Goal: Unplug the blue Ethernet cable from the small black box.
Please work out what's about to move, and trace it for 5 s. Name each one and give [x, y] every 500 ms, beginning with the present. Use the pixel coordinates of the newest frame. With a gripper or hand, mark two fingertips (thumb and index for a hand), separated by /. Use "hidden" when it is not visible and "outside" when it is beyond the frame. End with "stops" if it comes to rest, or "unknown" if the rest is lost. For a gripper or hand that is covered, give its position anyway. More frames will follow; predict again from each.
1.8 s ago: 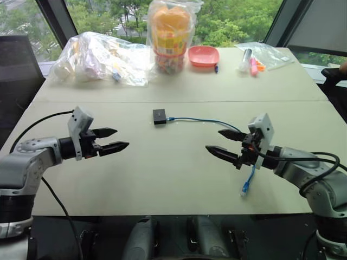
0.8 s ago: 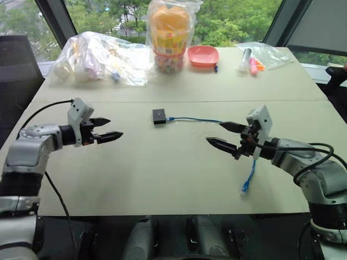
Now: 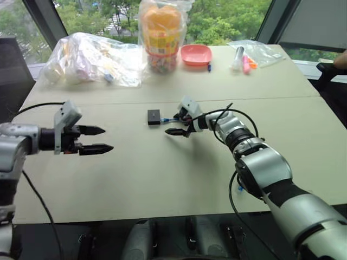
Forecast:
small black box: [154, 117] [149, 118] [153, 116] [150, 117] [152, 117] [149, 118] [168, 90] [174, 80] [166, 92] [163, 97] [159, 98]
blue Ethernet cable: [227, 135] [223, 137] [227, 136] [224, 136] [226, 136] [223, 136] [234, 128] [239, 125] [237, 127] [235, 130] [231, 131]
left gripper: [114, 147]/[106, 131] [108, 144]/[97, 128] [146, 102]/[138, 93] [121, 136]/[115, 123] [114, 157]/[104, 142] [108, 152]/[95, 139] [128, 113]/[119, 105] [151, 88]/[146, 84] [167, 88]/[163, 84] [164, 93]/[162, 90] [160, 95]/[158, 92]
right gripper: [164, 131]/[173, 116] [157, 126]/[160, 122] [192, 108]/[193, 103] [162, 125]/[169, 104] [152, 128]/[160, 115] [153, 128]/[158, 119] [176, 99]/[178, 93] [185, 87]/[186, 83] [177, 97]/[178, 93] [179, 106]/[184, 102] [180, 118]/[191, 115]
human hand on the left: outside outside outside outside outside outside outside [334, 82]/[326, 81] [328, 93]/[319, 92] [329, 92]/[321, 93] outside

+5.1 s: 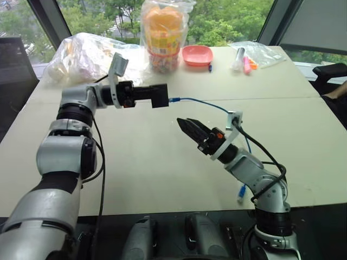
small black box: [159, 96] [156, 102] [157, 104] [157, 105] [157, 105] [156, 105] [155, 105] [155, 105] [154, 106] [154, 106] [154, 108]
blue Ethernet cable: [232, 129] [232, 133] [232, 134] [232, 135] [232, 135] [232, 135] [231, 135] [232, 135] [234, 134] [234, 134] [263, 147]
left gripper: [161, 92]/[159, 89] [160, 97]/[157, 95] [160, 100]/[158, 97] [161, 100]/[158, 98] [161, 101]/[158, 98] [161, 101]/[158, 98] [160, 100]/[157, 98] [159, 101]/[156, 98] [158, 101]/[156, 99] [158, 102]/[155, 99] [158, 105]/[156, 102]
right gripper: [177, 118]/[187, 118] [169, 110]/[180, 110] [168, 109]/[178, 109] [166, 111]/[177, 110] [164, 112]/[175, 111] [164, 112]/[174, 111] [165, 112]/[173, 111] [165, 111]/[174, 111] [166, 111]/[171, 110] [166, 110]/[169, 110] [207, 112]/[210, 110]

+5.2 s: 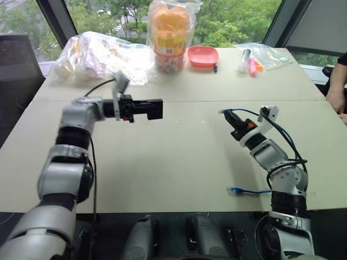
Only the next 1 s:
small black box: [155, 109] [176, 103] [174, 114]
blue Ethernet cable: [274, 153] [268, 164] [268, 164]
left gripper: [158, 107]/[156, 103] [178, 103]/[174, 97] [183, 116]/[171, 104]
right gripper: [223, 113]/[226, 110] [219, 128]/[235, 128] [208, 138]/[224, 134]

